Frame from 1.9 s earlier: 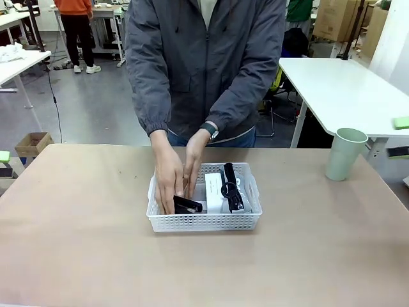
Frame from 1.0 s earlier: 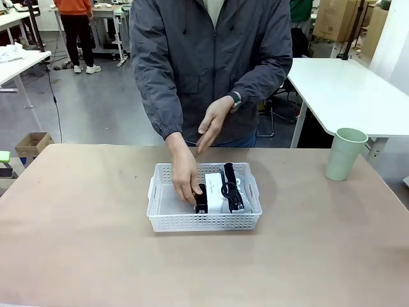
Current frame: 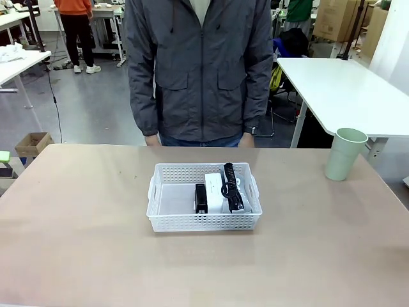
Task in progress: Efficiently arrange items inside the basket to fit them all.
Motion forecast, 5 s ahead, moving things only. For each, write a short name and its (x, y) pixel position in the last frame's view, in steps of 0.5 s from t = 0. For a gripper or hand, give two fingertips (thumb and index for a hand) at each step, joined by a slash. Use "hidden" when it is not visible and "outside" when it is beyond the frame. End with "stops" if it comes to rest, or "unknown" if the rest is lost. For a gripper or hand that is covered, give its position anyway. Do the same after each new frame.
hand on the left: (161, 155)/(157, 164) (156, 155)/(152, 164) (151, 156)/(147, 165) (158, 156)/(154, 165) (170, 153)/(166, 162) (176, 151)/(172, 160) (174, 151)/(170, 160) stops
hand on the right: (238, 153)/(242, 163) (237, 155)/(241, 164) (236, 155)/(240, 164) (241, 156)/(245, 165) (248, 156)/(252, 165) (251, 155)/(255, 164) (248, 154)/(251, 163) (244, 154)/(248, 163) stops
robot's right gripper: outside outside outside outside outside outside/(404, 184) (381, 169)/(368, 182) (367, 175)/(356, 186) (352, 171)/(341, 183) (344, 163)/(334, 173) (344, 152)/(333, 163)

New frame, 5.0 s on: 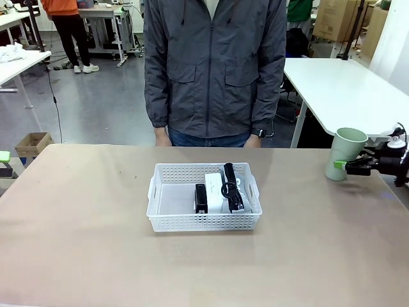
light green plastic cup: (346, 154) (346, 154) (346, 154) (346, 155) (359, 150) (365, 151) (363, 153) (360, 151) (287, 130) (218, 141) (190, 167)
robot's right gripper: (344, 152)/(333, 163) (345, 144)/(335, 155) (343, 142)/(335, 152) (345, 143)/(336, 153) (354, 139)/(351, 143) (354, 142)/(359, 140) (354, 147)/(362, 142) (347, 143)/(355, 137) (280, 126)/(287, 114) (206, 136)/(194, 120) (202, 172)/(177, 163)

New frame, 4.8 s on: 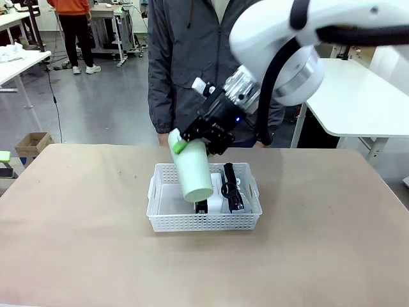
light green plastic cup: (191, 165) (189, 169) (186, 173) (183, 179) (179, 185) (177, 183) (177, 189) (178, 194) (177, 195) (174, 194) (171, 193)
robot's right gripper: (197, 159)/(175, 148) (196, 171)/(172, 159) (199, 172)/(174, 162) (191, 172)/(162, 160) (193, 178)/(163, 173) (191, 175)/(162, 171) (191, 181)/(163, 177) (192, 189)/(165, 185) (190, 190)/(163, 186) (193, 189)/(163, 185) (193, 181)/(163, 177)

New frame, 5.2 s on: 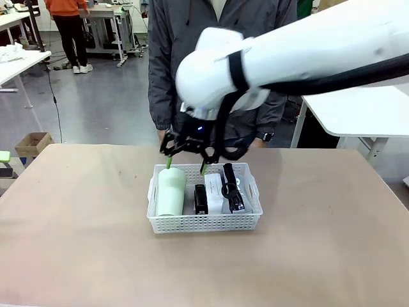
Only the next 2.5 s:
robot's right gripper: (201, 173)/(170, 166) (230, 149)/(208, 130) (305, 164)/(317, 138) (338, 165)/(352, 137) (352, 156)/(365, 126) (349, 158)/(362, 128)

